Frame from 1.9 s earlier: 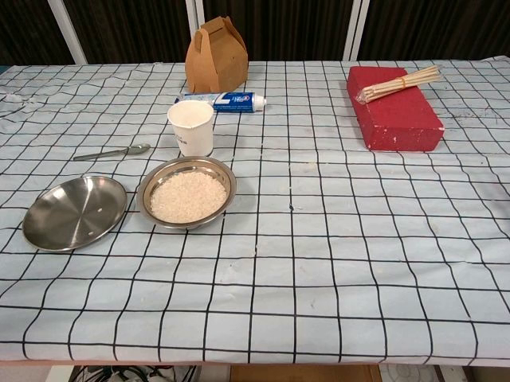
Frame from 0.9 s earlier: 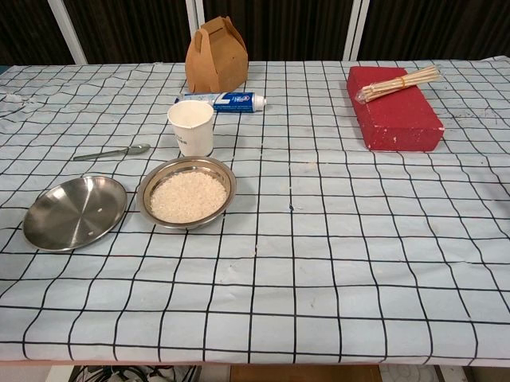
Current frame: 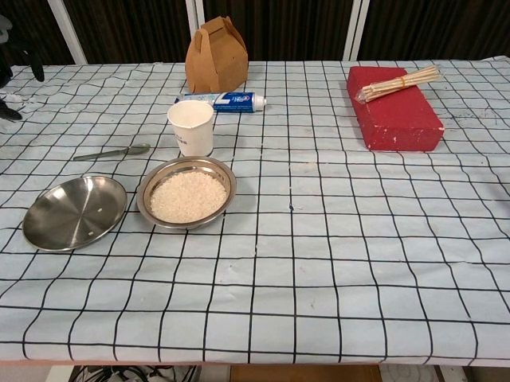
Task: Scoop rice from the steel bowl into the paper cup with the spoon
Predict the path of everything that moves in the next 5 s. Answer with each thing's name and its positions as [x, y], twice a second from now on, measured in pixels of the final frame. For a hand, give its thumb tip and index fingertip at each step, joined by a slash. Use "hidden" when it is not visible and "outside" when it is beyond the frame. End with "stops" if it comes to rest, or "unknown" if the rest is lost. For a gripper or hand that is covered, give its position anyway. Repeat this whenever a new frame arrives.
metal spoon: [114, 153] [114, 153] [114, 153] [114, 153] [114, 153] [115, 154] [120, 124] [123, 100] [142, 116] [168, 152] [174, 167]
five-fingered robot hand: [19, 118]/[41, 80] [50, 129]/[61, 109] [72, 146]/[79, 132] [84, 158]/[91, 146] [91, 163]/[97, 154] [92, 161]/[98, 154] [94, 129]/[102, 119] [93, 97]/[106, 88] [115, 99]/[129, 93] [154, 135]/[167, 129] [161, 151]/[173, 144]

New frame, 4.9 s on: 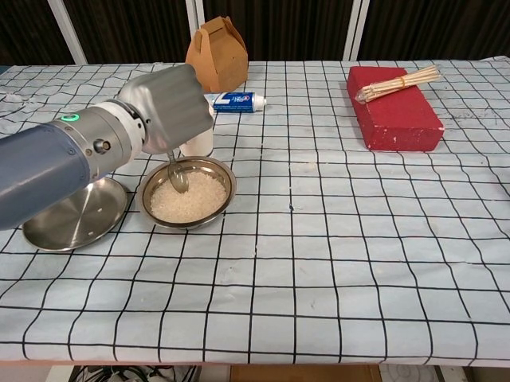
metal spoon: [173, 163] [178, 183] [163, 166] [173, 174] [179, 185] [177, 192] [173, 190] [178, 186] [182, 187] [182, 180] [170, 166]
five-fingered robot hand: [160, 146]/[172, 140] [164, 168]/[175, 161] [150, 148]/[162, 141] [161, 159]/[173, 152] [168, 170]/[180, 163] [162, 177]/[175, 170] [154, 173]/[167, 165] [154, 169]/[169, 161] [156, 175]/[171, 166] [150, 173]/[167, 159] [135, 162]/[153, 145]

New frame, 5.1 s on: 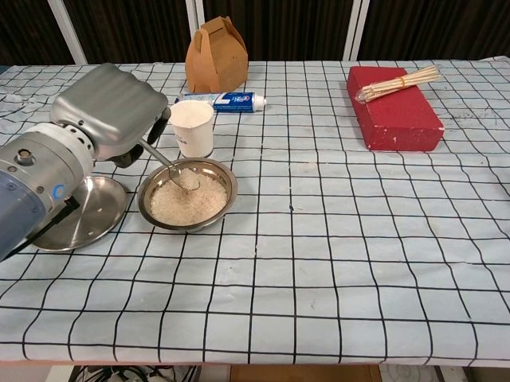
metal spoon: [167, 162] [159, 131] [159, 90] [163, 80] [167, 88] [182, 93] [198, 91] [179, 86] [121, 112] [68, 178] [57, 213]
five-fingered robot hand: [132, 159]/[150, 142] [124, 128]/[140, 111] [124, 86]/[139, 72] [129, 74]/[142, 60] [141, 74]/[154, 64] [165, 73]/[177, 66] [188, 70]/[199, 64] [159, 66]/[173, 58] [88, 102]/[105, 90] [37, 175]/[53, 163] [33, 205]/[45, 183]

